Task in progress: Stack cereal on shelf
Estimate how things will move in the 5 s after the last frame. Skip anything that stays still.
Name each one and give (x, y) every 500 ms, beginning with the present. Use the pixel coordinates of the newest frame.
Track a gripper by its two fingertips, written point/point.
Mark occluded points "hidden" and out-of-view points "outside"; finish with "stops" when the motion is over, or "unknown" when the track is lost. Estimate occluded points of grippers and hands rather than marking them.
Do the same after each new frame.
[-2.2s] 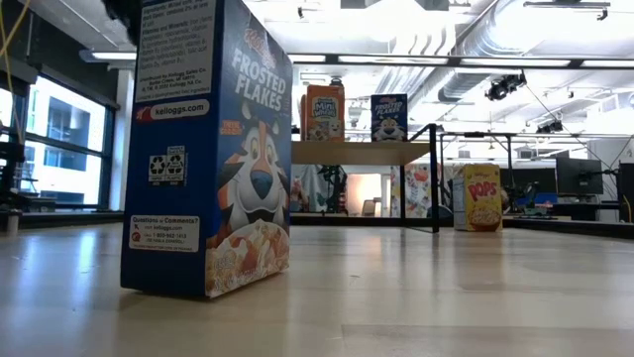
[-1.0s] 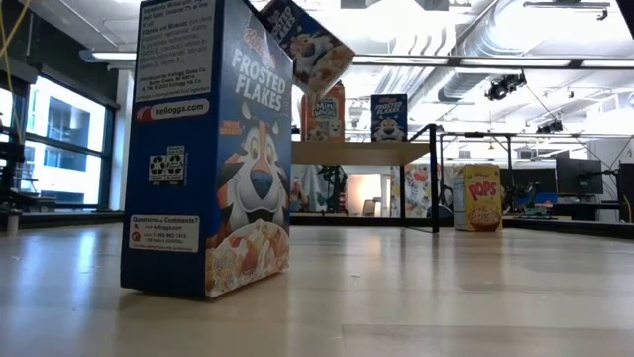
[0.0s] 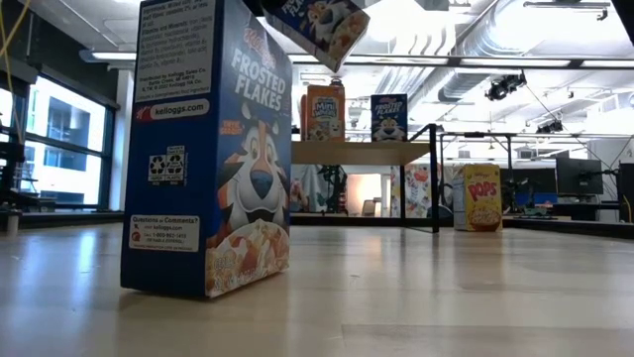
blue Frosted Flakes box: (316, 17) (316, 17) (318, 12) (320, 7) (320, 5) (319, 6) (321, 8) (338, 3) (360, 2) (381, 1) (387, 27)
robot's right gripper: outside outside outside outside outside outside outside outside outside outside (381, 0)/(381, 9)

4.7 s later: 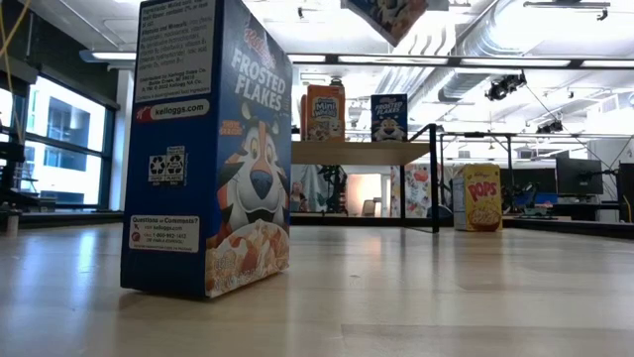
blue Frosted Flakes box: (384, 2) (388, 44) (387, 72) (389, 92) (396, 102) (394, 106) (393, 110) (392, 113) stops
robot's left gripper: outside outside (226, 10)/outside (210, 37)/(216, 23) (210, 41)/(216, 30) stops
robot's right gripper: outside (382, 21)/(383, 28) (387, 51)/(387, 57) (392, 71)/(391, 78) (409, 77)/(406, 83) (400, 90)/(398, 95) (401, 96)/(399, 100) (401, 97)/(400, 102) (401, 100)/(400, 104) stops

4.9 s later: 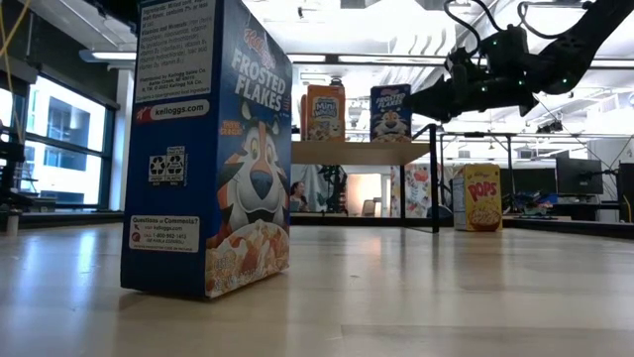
robot's right gripper: (403, 101)/(402, 107) (406, 98)/(406, 105) (404, 99)/(404, 105) (403, 101)/(404, 107) (403, 101)/(404, 108) (410, 96)/(412, 105) (423, 86)/(422, 99) (402, 94)/(405, 106) (399, 99)/(404, 110) (411, 93)/(413, 104) (444, 81)/(443, 87)

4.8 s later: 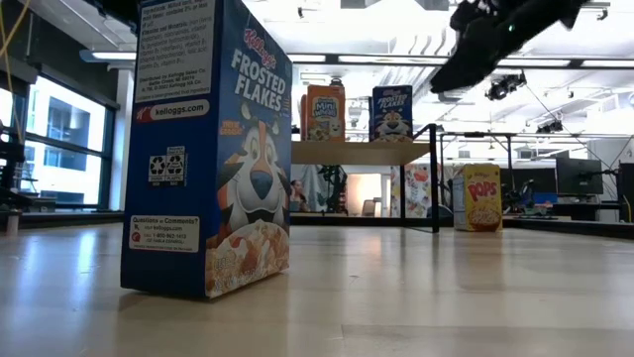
robot's right gripper: (428, 85)/(429, 94) (456, 95)/(451, 94) (470, 135)/(462, 134) (480, 147)/(472, 147) (485, 160)/(476, 160) (488, 167)/(477, 166) (490, 158)/(480, 159) (483, 154)/(482, 156) (483, 164)/(479, 167) (483, 172)/(479, 175) (482, 174)/(481, 177)

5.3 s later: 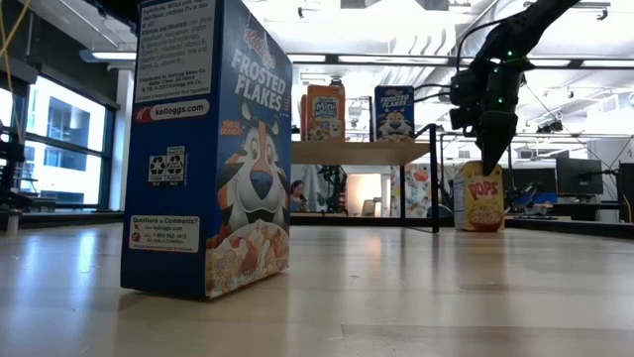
yellow Corn Pops box: (479, 196) (483, 195) (492, 191) (499, 181) (511, 166) (514, 152) (502, 141) (484, 127) (434, 106) (383, 95) (355, 83)
robot's left gripper: (210, 42)/(216, 31) (210, 42)/(216, 30) (210, 42)/(216, 31) (210, 42)/(216, 30) (210, 42)/(216, 31) (209, 54)/(211, 48) (216, 60)/(219, 55) (237, 50)/(242, 39) (260, 44)/(263, 24) (284, 46)/(286, 24) (310, 46)/(314, 21)
robot's right gripper: (484, 174)/(483, 177) (492, 173)/(491, 176) (497, 169)/(498, 173) (503, 158)/(504, 160) (514, 145)/(517, 147) (529, 126)/(533, 129) (525, 117)/(528, 122) (500, 101)/(502, 109) (459, 80)/(460, 93) (407, 75)/(410, 91) (379, 61)/(383, 78)

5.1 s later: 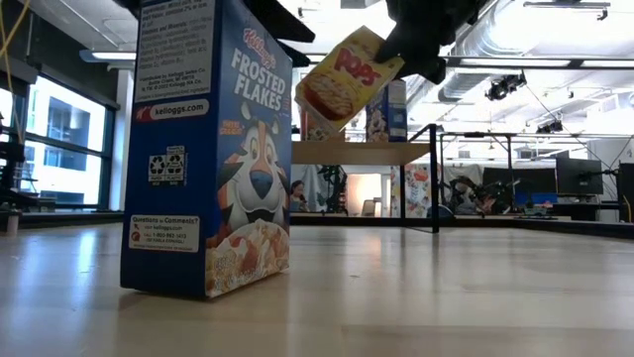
yellow Corn Pops box: (350, 80) (346, 75) (344, 70) (343, 68) (343, 66) (344, 61) (332, 44) (301, 9) (271, 24) (247, 49) (242, 57)
robot's left gripper: (314, 45)/(318, 20) (331, 52)/(339, 30) (329, 58)/(337, 38) (331, 53)/(336, 40) (332, 52)/(336, 39) (333, 49)/(337, 36) (327, 34)/(330, 19) outside (261, 9)/outside (250, 32)/(254, 23) (245, 40)/(249, 32)
robot's right gripper: (379, 60)/(382, 78) (377, 56)/(380, 74) (373, 51)/(376, 69) (372, 48)/(375, 67) (372, 45)/(374, 64) (371, 33)/(371, 59) (374, 15)/(373, 48) outside/(400, 2) outside/(430, 1) (475, 26)/(460, 51) (482, 68)/(467, 90)

